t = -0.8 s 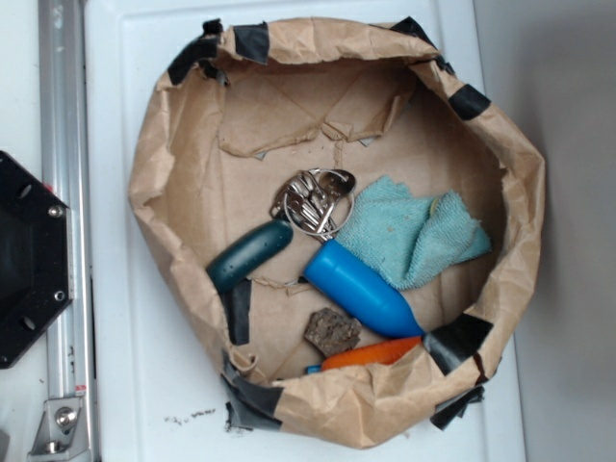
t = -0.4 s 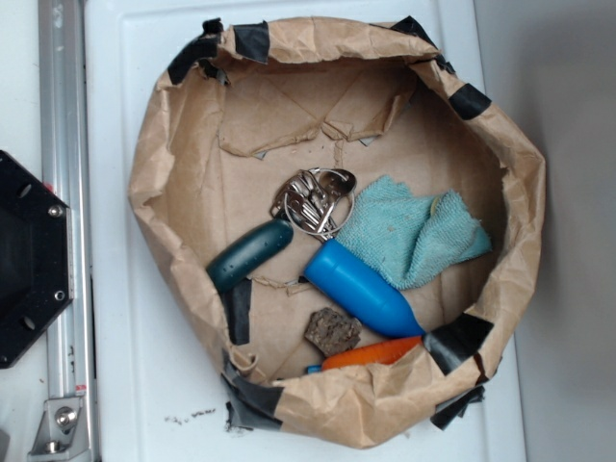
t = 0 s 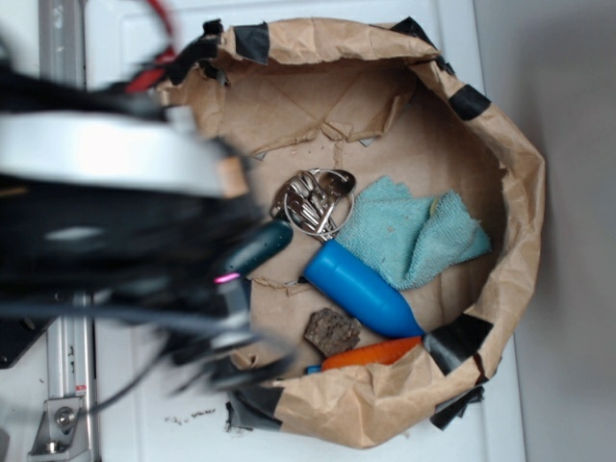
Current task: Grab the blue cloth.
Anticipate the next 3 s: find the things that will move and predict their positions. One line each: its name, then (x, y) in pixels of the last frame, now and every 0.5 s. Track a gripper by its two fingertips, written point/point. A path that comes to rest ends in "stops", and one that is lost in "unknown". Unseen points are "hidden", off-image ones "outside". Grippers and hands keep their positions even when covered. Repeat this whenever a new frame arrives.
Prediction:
light blue cloth: (412, 233) (412, 233) (412, 233) (410, 233) (405, 231) (406, 209) (393, 155)
black robot gripper: (159, 274)/(226, 255) (254, 249)/(324, 240) (349, 224)/(423, 225) (384, 218)/(452, 222) (392, 219)/(431, 223) (399, 197)/(417, 200) (398, 142)/(418, 143)

